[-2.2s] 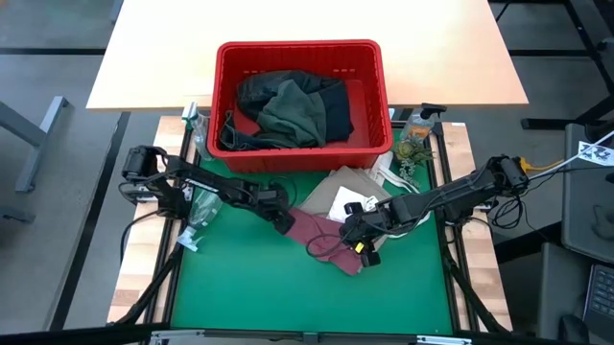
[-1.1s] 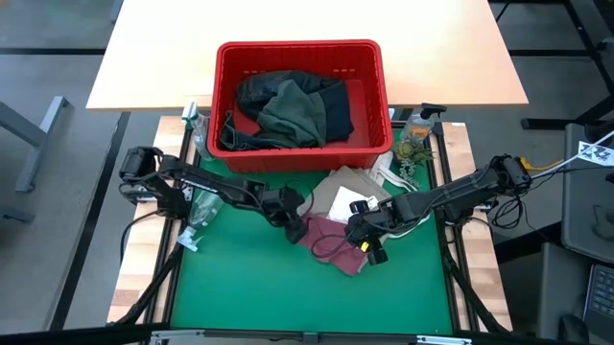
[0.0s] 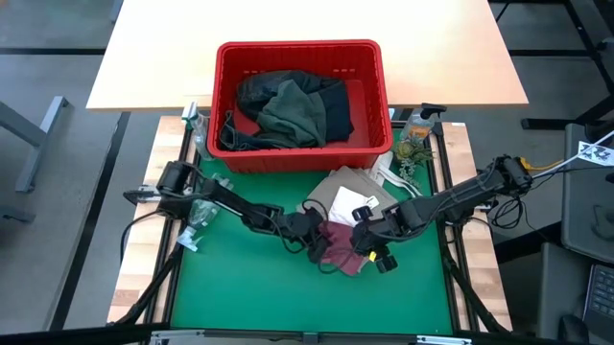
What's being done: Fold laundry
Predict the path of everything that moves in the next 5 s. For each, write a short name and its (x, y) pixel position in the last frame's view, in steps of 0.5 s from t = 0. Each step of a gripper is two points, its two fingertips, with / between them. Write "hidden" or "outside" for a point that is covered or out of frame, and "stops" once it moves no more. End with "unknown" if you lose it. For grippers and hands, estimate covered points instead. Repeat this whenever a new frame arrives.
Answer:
maroon cloth: (341, 246) (340, 246) (339, 246) (339, 246) (339, 246) (339, 246) (338, 246) (337, 245) (330, 244) (319, 241) (313, 240)
left gripper: (324, 236)/(326, 231) (321, 249)/(324, 237) (319, 247)/(324, 233) (317, 246)/(322, 231) (316, 250)/(319, 238) (315, 248)/(318, 241) (315, 248)/(318, 241) (315, 248)/(318, 242) (311, 248)/(313, 241) (303, 248)/(305, 239) (298, 249)/(300, 236)
right gripper: (356, 251)/(351, 243) (348, 250)/(342, 237) (341, 249)/(334, 233) (335, 247)/(328, 230) (336, 247)/(330, 231) (337, 248)/(331, 233) (344, 256)/(339, 244) (350, 263)/(346, 256) (342, 258)/(339, 253) (324, 244)/(322, 239) (312, 235)/(310, 230)

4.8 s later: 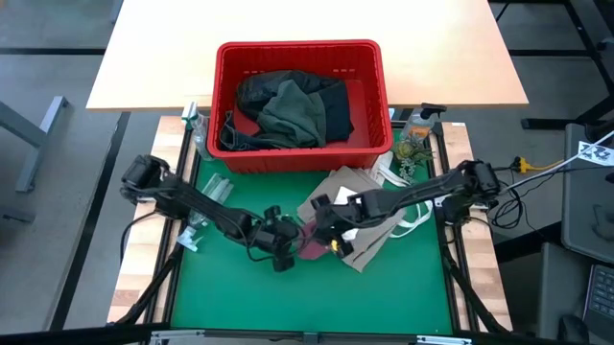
left gripper: (298, 247)/(300, 238) (301, 250)/(301, 233) (311, 249)/(310, 231) stops
right gripper: (314, 236)/(312, 231) (311, 234)/(309, 229) (311, 233)/(309, 228) (311, 231)/(308, 225) (314, 229)/(310, 220) (319, 228)/(313, 216) (321, 230)/(315, 217) (324, 235)/(317, 221) (331, 249)/(323, 235) (332, 252)/(325, 239) (331, 249)/(326, 240)

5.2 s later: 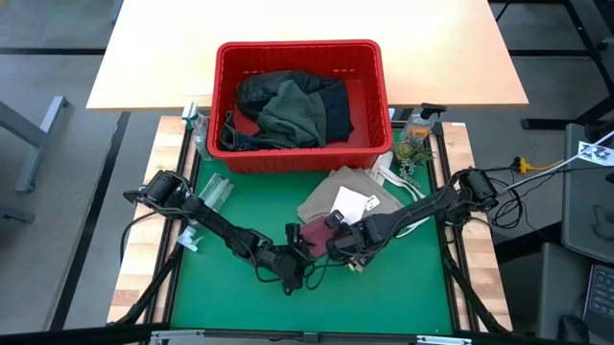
maroon cloth: (319, 237) (319, 237) (322, 228) (331, 219) (340, 210) (344, 208) (345, 210) stops
left gripper: (313, 247)/(311, 243) (314, 245)/(312, 241) (317, 243)/(315, 240) (324, 236)/(321, 228) (331, 229)/(328, 217) (337, 222)/(333, 210) (339, 220)/(335, 208) (339, 222)/(336, 210) (337, 225)/(334, 214) stops
right gripper: (330, 248)/(326, 241) (326, 246)/(323, 241) (329, 231)/(326, 226) (335, 222)/(332, 217) (340, 214)/(338, 209) (342, 211)/(340, 206) (340, 213)/(338, 207) stops

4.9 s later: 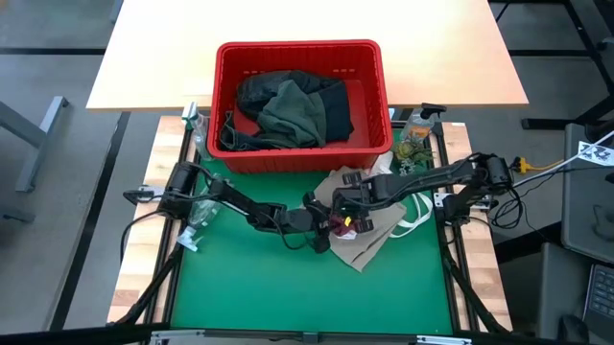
left gripper: (339, 224)/(337, 217) (338, 223)/(336, 214) (338, 222)/(335, 210) (322, 206)/(317, 191) (303, 186)/(295, 168) (282, 140)/(277, 119) (277, 131)/(279, 107) (274, 133)/(278, 111) (272, 129)/(276, 115) (270, 125)/(273, 118) (270, 117)/(272, 112)
right gripper: (338, 214)/(335, 203) (336, 212)/(333, 201) (335, 209)/(332, 198) (334, 202)/(332, 191) (334, 196)/(332, 184) (334, 190)/(331, 179) stops

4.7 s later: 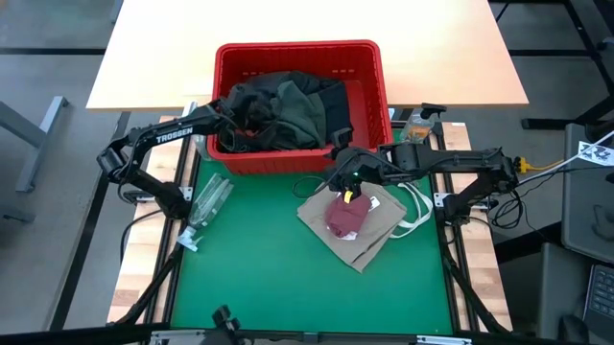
dark green cloth: (294, 118) (293, 116) (292, 115) (275, 99) (273, 92) (273, 92) (269, 93) (271, 94) (276, 97) (295, 110) (323, 119)
left gripper: (270, 123)/(272, 118) (270, 113)/(272, 108) (270, 103)/(272, 98) (260, 56)/(261, 50) (256, 38)/(257, 32) (256, 37)/(256, 32) (256, 40)/(257, 34) (256, 41)/(257, 35) (257, 44)/(257, 38) (265, 56)/(260, 44) (278, 104)/(276, 89)
right gripper: (333, 189)/(329, 178) (333, 188)/(329, 177) (333, 187)/(329, 176) (326, 152)/(325, 134) (314, 142)/(315, 121) (301, 142)/(303, 124) (297, 138)/(299, 125) (302, 129)/(305, 120) (311, 116)/(313, 110) (329, 89)/(330, 83) (342, 68)/(343, 62)

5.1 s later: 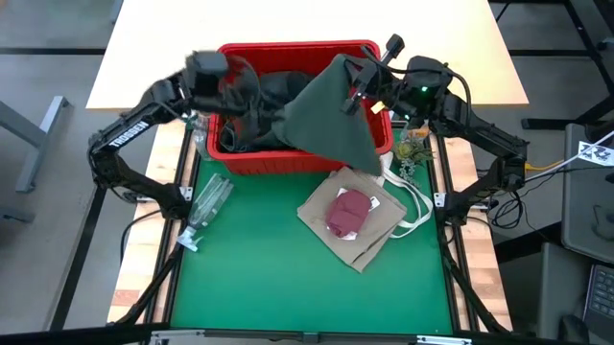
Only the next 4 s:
left gripper: (282, 118)/(280, 103) (290, 146)/(291, 132) (300, 131)/(296, 118) (305, 125)/(300, 112) (307, 125)/(301, 113) (313, 163)/(311, 144) (318, 166)/(315, 146) (322, 161)/(318, 142) (321, 158)/(318, 140)

